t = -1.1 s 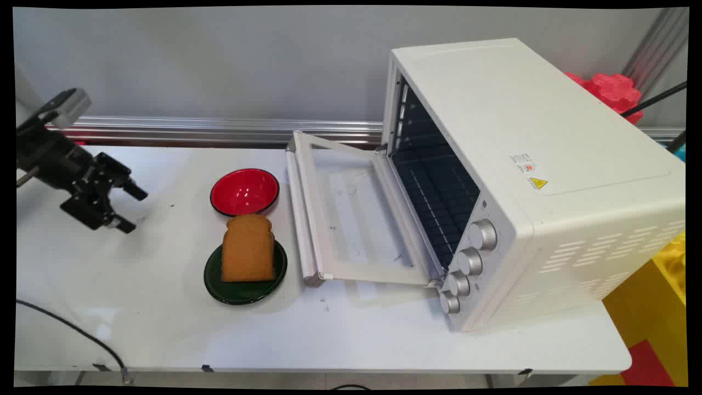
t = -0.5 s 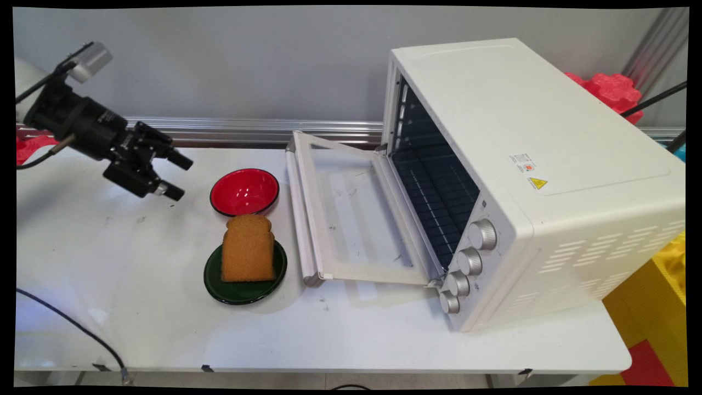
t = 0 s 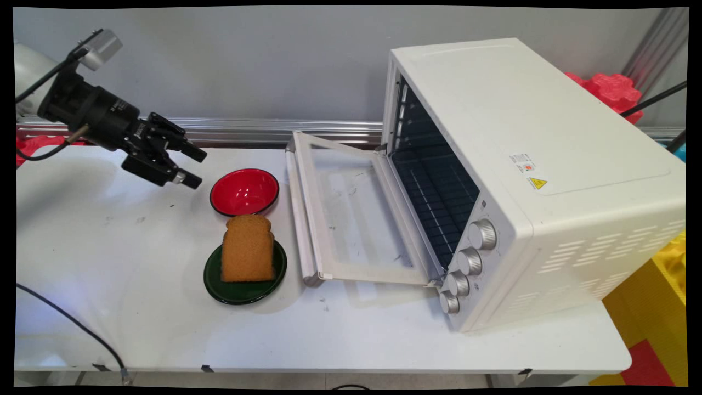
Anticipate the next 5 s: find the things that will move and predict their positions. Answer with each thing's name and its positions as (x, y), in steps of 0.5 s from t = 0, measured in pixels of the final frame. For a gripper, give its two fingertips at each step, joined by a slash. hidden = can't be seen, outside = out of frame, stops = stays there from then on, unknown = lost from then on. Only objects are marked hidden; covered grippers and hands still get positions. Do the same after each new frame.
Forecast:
toaster oven glass door: (355, 208) (355, 208) (355, 208) (355, 208) (355, 208) (355, 208) (355, 208) (360, 203) (366, 196) (377, 187) (405, 176)
black robot gripper: (199, 183)/(204, 157) (204, 176)/(207, 166) (221, 182)/(224, 178) (248, 196)/(250, 192) (279, 210)/(281, 205) (297, 220)/(299, 215) (303, 222)/(305, 218) (311, 211)/(313, 206) (321, 194)/(323, 190) (335, 176)/(337, 172) (346, 164)/(348, 159)

